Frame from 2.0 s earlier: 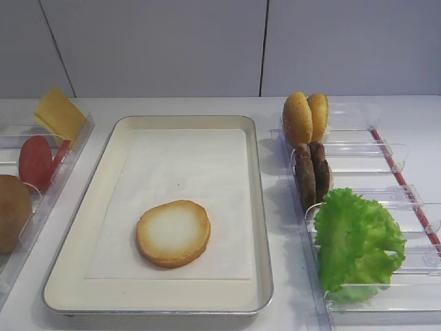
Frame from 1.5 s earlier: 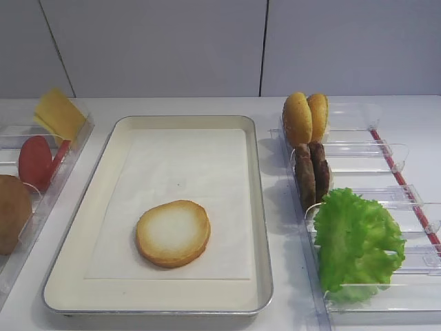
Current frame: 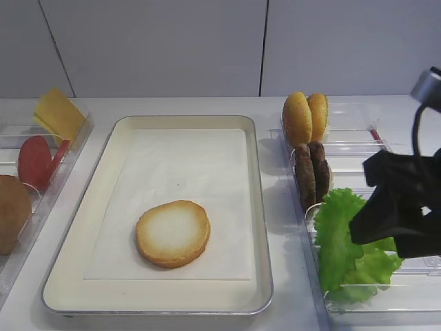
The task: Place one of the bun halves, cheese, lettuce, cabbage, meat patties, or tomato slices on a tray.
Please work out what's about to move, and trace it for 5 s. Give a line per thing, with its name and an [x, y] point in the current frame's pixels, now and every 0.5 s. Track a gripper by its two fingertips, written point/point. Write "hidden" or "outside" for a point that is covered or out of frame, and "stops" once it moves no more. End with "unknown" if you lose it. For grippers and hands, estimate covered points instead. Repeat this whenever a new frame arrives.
green lettuce leaf: [340, 239] [340, 241] [330, 219] [256, 196] [141, 190] [143, 224] [158, 226] [162, 227] [167, 229] [172, 228] [174, 227]
robot's right gripper: [356, 237]/[393, 251] [320, 248]/[354, 260] [336, 240]/[339, 241] [245, 190]/[247, 191] [136, 185]/[138, 185] [150, 219]/[152, 219] [175, 221]/[177, 221] [178, 223]/[181, 223] [182, 225]/[187, 225] [177, 222]/[212, 218] [191, 175]/[227, 168]

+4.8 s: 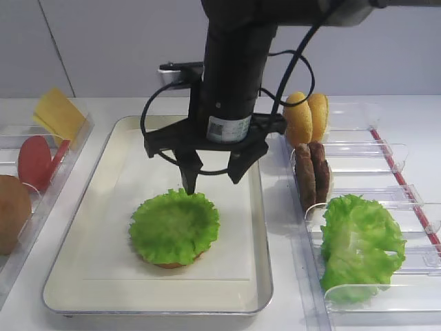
robot's right gripper: [190, 190]/[226, 183] [195, 151]/[231, 145] [256, 57]/[297, 51] outside outside outside stops

